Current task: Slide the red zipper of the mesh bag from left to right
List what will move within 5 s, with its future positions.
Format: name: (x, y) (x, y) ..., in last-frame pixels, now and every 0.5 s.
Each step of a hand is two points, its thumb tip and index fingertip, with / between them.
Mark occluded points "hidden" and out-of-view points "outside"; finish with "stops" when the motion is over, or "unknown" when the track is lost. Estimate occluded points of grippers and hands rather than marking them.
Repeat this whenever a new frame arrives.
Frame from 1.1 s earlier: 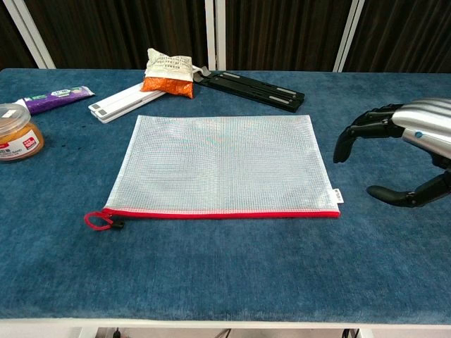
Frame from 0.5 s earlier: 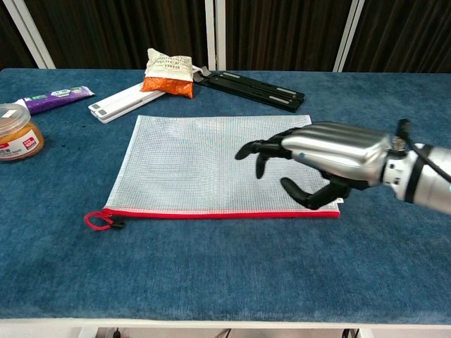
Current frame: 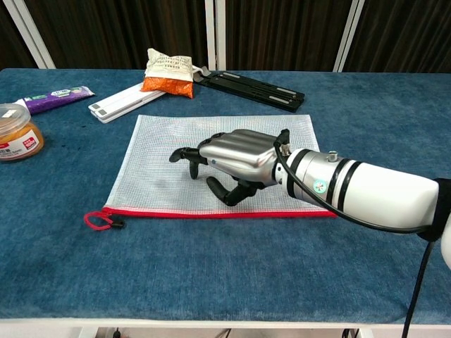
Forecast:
white mesh bag with red zipper: (223, 168) (263, 163) (273, 163) (273, 163) (273, 163) (273, 163) (273, 163) (272, 161) (268, 158) stops
red zipper pull loop: (103, 221) (139, 211) (149, 213) (149, 213) (149, 215) (148, 220) (147, 214) (161, 178) (159, 156) (154, 144) (157, 141)
right robot hand: (209, 180)/(171, 160) (270, 168)/(230, 144) (238, 180)/(184, 134) (171, 220)/(140, 197) (156, 221)/(146, 212) (147, 223)/(145, 219) (143, 215)/(143, 213) (161, 177)/(161, 175) (160, 152)/(159, 150) (154, 142)/(151, 137) (155, 135)/(151, 131)
left robot hand: outside outside outside outside outside outside outside (0, 144)/(12, 101) (110, 184)/(129, 139) (161, 187)/(171, 143) (181, 177)/(181, 159)

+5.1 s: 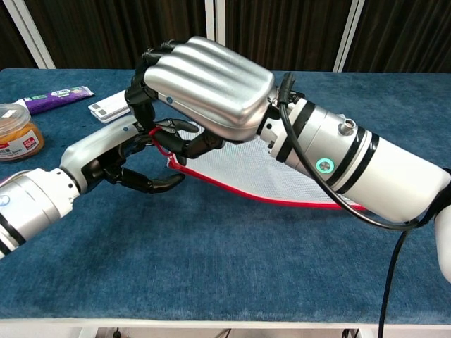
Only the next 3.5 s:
white mesh bag with red zipper: (266, 156) (269, 160) (267, 169) (264, 165) (253, 154) (248, 145) (248, 155) (245, 164)
red zipper pull loop: (158, 140) (180, 144) (206, 156) (215, 164) (298, 173) (380, 177) (376, 191) (359, 200)
right robot hand: (155, 134)/(151, 130) (188, 142)/(186, 138) (224, 161)/(221, 157) (228, 170)/(225, 165) (317, 180)/(313, 175) (400, 182)/(397, 177) (435, 186)/(408, 132) outside
left robot hand: (184, 176)/(183, 161) (177, 167)/(173, 152) (171, 155)/(167, 137) (167, 134)/(159, 118) (149, 127)/(138, 113) (140, 129)/(131, 114) (137, 151)/(141, 114) outside

